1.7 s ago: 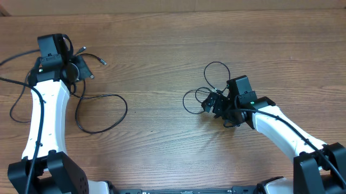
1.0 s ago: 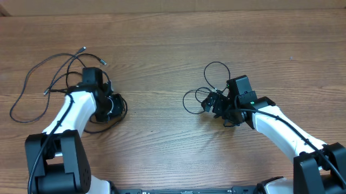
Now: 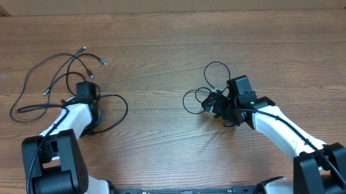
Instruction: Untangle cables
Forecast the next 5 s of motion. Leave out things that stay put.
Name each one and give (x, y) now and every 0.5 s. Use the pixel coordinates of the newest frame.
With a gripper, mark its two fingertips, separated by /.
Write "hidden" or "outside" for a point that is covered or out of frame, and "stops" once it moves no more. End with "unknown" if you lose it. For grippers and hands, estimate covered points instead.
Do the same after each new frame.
robot's left gripper: (79, 131)/(83, 128) (64, 136)/(69, 129) (74, 126)/(84, 116) (88, 113)/(95, 107) (123, 100)/(123, 100) (146, 104)/(147, 104) (179, 110)/(181, 110) stops
robot's right gripper: (203, 105)/(224, 115) (204, 105)/(224, 115) (204, 105)/(224, 115) (203, 105)/(224, 115) (203, 105)/(224, 114) (203, 105)/(224, 115) (203, 105)/(224, 114) (205, 111)/(205, 111) (206, 78)/(219, 82) (208, 81)/(214, 83) (204, 97)/(209, 99)

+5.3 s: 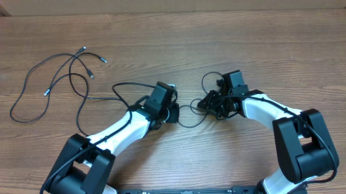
short thin black cable: (203, 102) (193, 113) (190, 116) stops
robot's left gripper: (172, 111)/(174, 111) (164, 109)/(170, 109) (163, 110)/(171, 109) (168, 111)/(178, 111) (172, 110)/(185, 112) (170, 110)/(185, 112) (172, 110)/(181, 111) (176, 111)/(177, 111) (176, 112)/(176, 112) (173, 119)/(173, 119) (188, 127)/(188, 127)
robot's right gripper: (199, 107)/(203, 109) (182, 122)/(186, 124) (183, 111)/(192, 112) (215, 99)/(233, 109) (225, 100)/(244, 112) stops

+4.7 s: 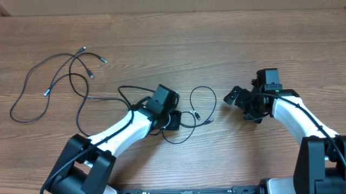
short thin black cable: (190, 116) (190, 116) (190, 116) (190, 114) (188, 112) (185, 108) (184, 107) (184, 107) (184, 107) (186, 105) (189, 105)
robot's left gripper: (176, 122)/(176, 122) (192, 129)/(193, 129) (197, 120)/(197, 120) (196, 123)/(196, 123) (183, 112)/(184, 112) (165, 102)/(165, 102) (170, 94)/(181, 93) (175, 101)/(190, 100) (179, 99)/(189, 99) (187, 101)/(193, 100) (191, 102)/(191, 102)

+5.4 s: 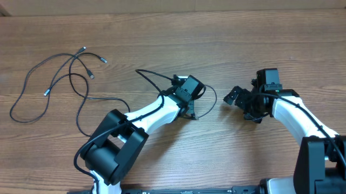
robot's left gripper: (178, 102)/(178, 102) (170, 102)/(178, 102) (178, 96)/(189, 96) (183, 114)/(194, 113) (190, 116)/(190, 116) (190, 116)/(191, 116) (187, 114)/(188, 114) stops

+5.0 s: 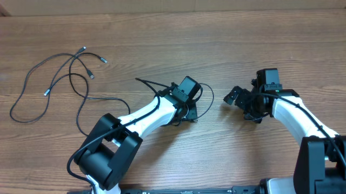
robot's left gripper: (187, 115)/(187, 115) (184, 107)/(184, 107) (176, 116)/(184, 113) (175, 113)/(180, 111) (176, 109)/(179, 109) (176, 110)/(184, 109) (180, 113)/(186, 112) (182, 114)/(186, 113) (181, 113)/(181, 113) (178, 111)/(187, 108) (190, 115)/(199, 112)

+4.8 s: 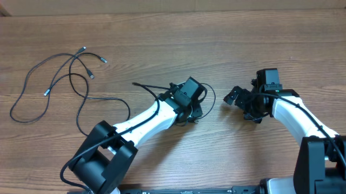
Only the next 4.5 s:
short thin black cable: (188, 105) (188, 107) (186, 105) (185, 104) (171, 99) (169, 99) stops
robot's left gripper: (188, 114)/(197, 110) (189, 116)/(196, 113) (188, 115)/(195, 112) (189, 111)/(189, 111) (171, 107)/(171, 107) (168, 107)/(169, 106) (164, 108)/(179, 96) (164, 103)/(170, 98) (167, 101)/(167, 101) (162, 110)/(164, 109)

